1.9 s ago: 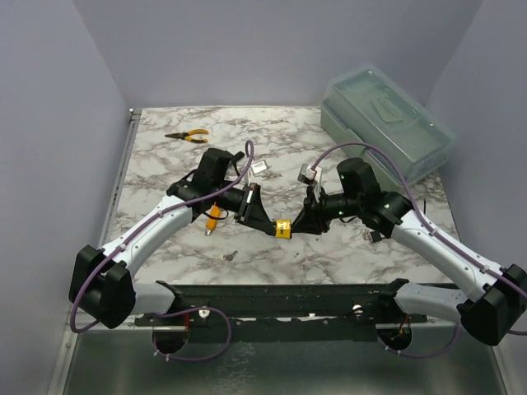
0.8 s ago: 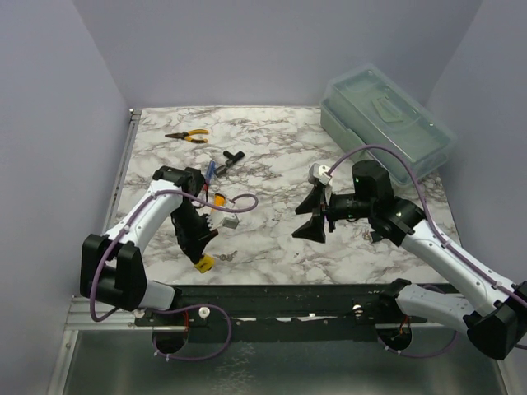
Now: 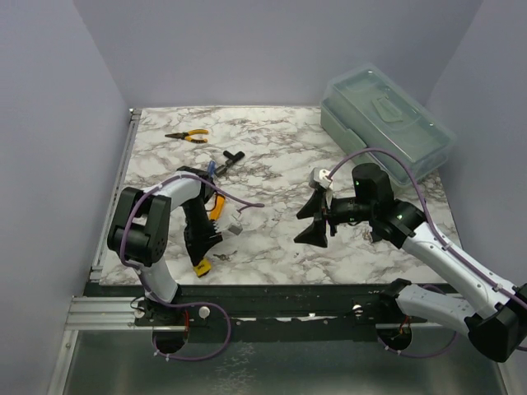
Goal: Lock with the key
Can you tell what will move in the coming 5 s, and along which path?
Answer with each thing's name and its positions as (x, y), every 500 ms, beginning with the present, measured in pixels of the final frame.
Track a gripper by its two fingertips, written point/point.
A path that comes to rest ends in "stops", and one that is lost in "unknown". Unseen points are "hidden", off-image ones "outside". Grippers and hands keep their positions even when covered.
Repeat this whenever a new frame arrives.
orange padlock: hidden hidden hidden hidden (387, 210) (382, 210) (370, 210) (366, 209) (364, 209) (360, 210) (352, 210)
robot's left gripper: (197, 260)/(197, 265) (202, 241)/(204, 253) (210, 195)/(224, 214) (220, 180)/(239, 196) (223, 180)/(241, 195) (223, 179)/(241, 195) (223, 178)/(240, 194) (223, 177)/(241, 193) (223, 171)/(242, 188) (223, 170)/(242, 187) (221, 165)/(242, 181)
robot's right gripper: (294, 239)/(297, 216) (298, 243)/(301, 219) (311, 240)/(319, 216) (351, 223)/(365, 206) (365, 216)/(377, 199) (373, 217)/(384, 199) (358, 220)/(364, 207) (354, 212)/(370, 200) (355, 215)/(375, 210) (350, 215)/(367, 212) (347, 210)/(361, 207)

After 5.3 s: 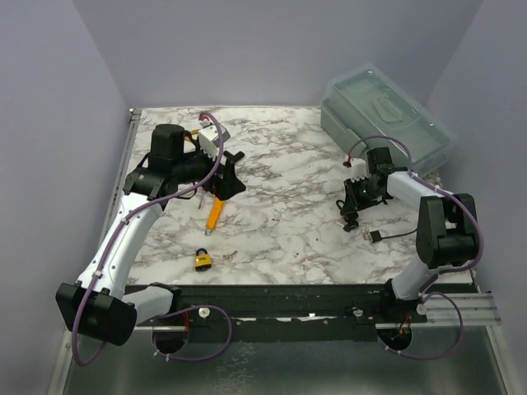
orange padlock: (346, 209) (318, 202) (297, 209) (291, 219) (287, 221) (283, 218) (289, 214) stops
black-headed keys: (350, 225) (331, 217) (314, 225) (307, 233) (304, 230) (302, 223) (309, 221) stops
robot's left gripper: (227, 169)/(246, 187) (249, 189)/(256, 218) (273, 203)/(272, 224) (279, 212)/(278, 224) (276, 219)/(276, 220) (272, 215)/(272, 215) (279, 211)/(279, 212) (280, 211)/(280, 212) (282, 211)/(282, 211) (264, 200)/(268, 216) (271, 212)/(274, 224)
robot's right gripper: (346, 211)/(350, 210) (316, 194)/(321, 190) (294, 213)/(295, 209) (288, 221)/(288, 216) (290, 223)/(292, 209) (302, 220)/(303, 197) (295, 230)/(292, 207) (294, 228)/(292, 215) (294, 226)/(292, 219) stops

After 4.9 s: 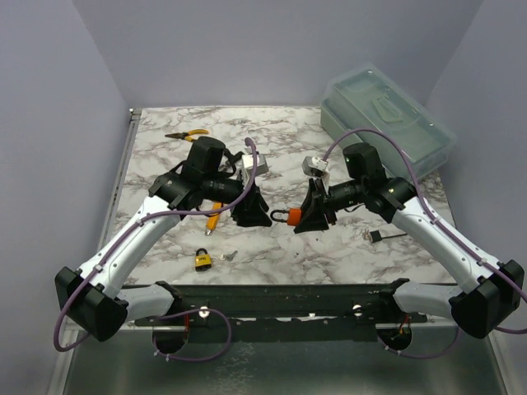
black-headed keys: (310, 225) (310, 225) (310, 225) (310, 226) (311, 226) (312, 227) (312, 227) (311, 225) (311, 225) (310, 223) (300, 218)
robot's left gripper: (269, 209)/(272, 223) (275, 217)/(276, 227) (277, 222)/(278, 226) (279, 225)/(279, 226) (283, 227)/(283, 227) (285, 228)/(285, 229) (285, 230)/(285, 230) (272, 213)/(274, 221) (272, 203)/(277, 219) (282, 209)/(283, 212) (273, 208)/(273, 208)

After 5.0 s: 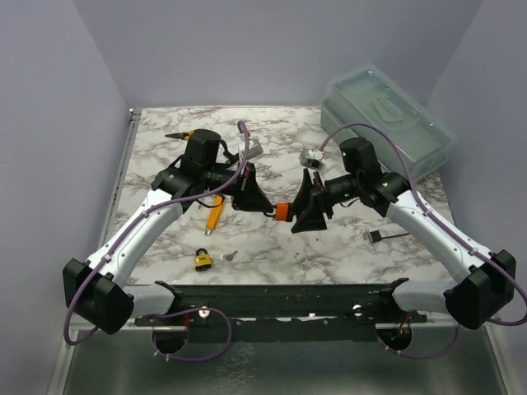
orange padlock: (280, 211) (275, 216) (274, 220) (261, 215) (248, 215) (247, 247) (251, 263) (255, 263) (256, 259) stops
black-headed keys: (300, 218) (298, 222) (295, 224) (301, 222) (307, 225) (309, 229) (311, 235) (315, 242) (315, 244) (310, 242) (294, 233)
robot's left gripper: (273, 208)/(273, 208) (266, 214)/(266, 214) (266, 216)/(266, 216) (259, 213)/(259, 213) (241, 212)/(241, 213) (242, 245)/(242, 246) (251, 255)/(251, 255) (254, 257)/(254, 258) (260, 248)/(258, 254) (260, 226)/(259, 246) (219, 186)/(236, 202)
robot's right gripper: (292, 229)/(288, 213) (293, 227)/(292, 218) (292, 223)/(292, 221) (292, 219)/(292, 219) (307, 222)/(307, 221) (307, 225)/(307, 224) (313, 237)/(313, 236) (316, 241)/(316, 240) (317, 243)/(317, 242) (314, 241)/(314, 240) (289, 233)/(289, 233)

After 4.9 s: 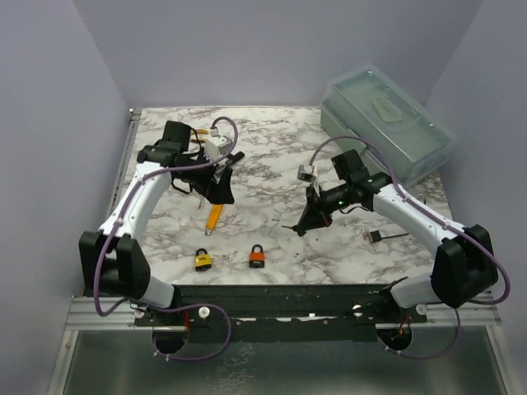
black-headed keys: (296, 230) (284, 245) (276, 254) (277, 258) (280, 261) stops
black cable lock: (389, 235) (389, 235) (389, 235) (389, 235) (389, 235) (389, 235) (389, 235) (389, 235) (389, 235) (392, 225) (388, 209)
robot's left gripper: (219, 186)/(235, 201) (213, 183)/(234, 193) (212, 184)/(234, 189) (213, 185)/(235, 190) (213, 185)/(234, 191) (213, 188)/(234, 197) (218, 191)/(237, 200) (221, 192)/(238, 202) (223, 190)/(239, 200) (222, 187)/(239, 199) (222, 178)/(239, 190)
robot's right gripper: (296, 229)/(297, 228) (278, 251)/(278, 250) (274, 253)/(274, 252) (274, 256)/(275, 254) (278, 255)/(281, 243) (312, 237)/(319, 219) (361, 238)/(371, 219) (370, 251)/(374, 230) (370, 249)/(374, 229) (372, 241)/(373, 232) (362, 202)/(367, 195)

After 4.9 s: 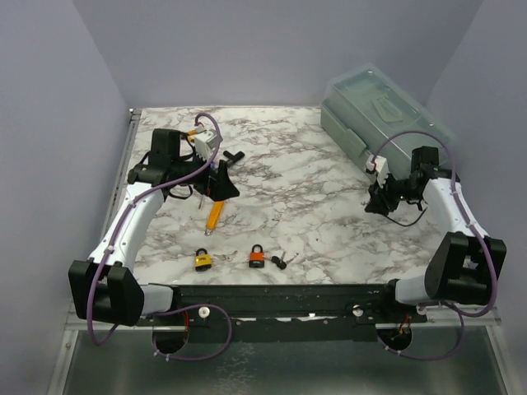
black cable lock: (392, 216) (371, 184) (358, 169) (348, 163) (330, 164) (292, 178) (271, 198) (272, 217) (275, 224) stops
robot's left gripper: (222, 180)/(239, 192) (244, 171)/(260, 185) (301, 159)/(317, 174) (330, 173)/(345, 187) (336, 177)/(336, 177) (277, 182)/(277, 182) (259, 207)/(259, 208) (261, 225)/(261, 225) (264, 228)/(264, 229) stops
robot's right gripper: (366, 208)/(370, 200) (358, 164)/(363, 163) (362, 130)/(366, 134) (362, 119)/(363, 127) (356, 121)/(357, 129) (352, 131)/(363, 137) (352, 164)/(364, 145) (327, 205)/(326, 175) (308, 235)/(303, 209) (306, 232)/(302, 216) (303, 225)/(302, 220)

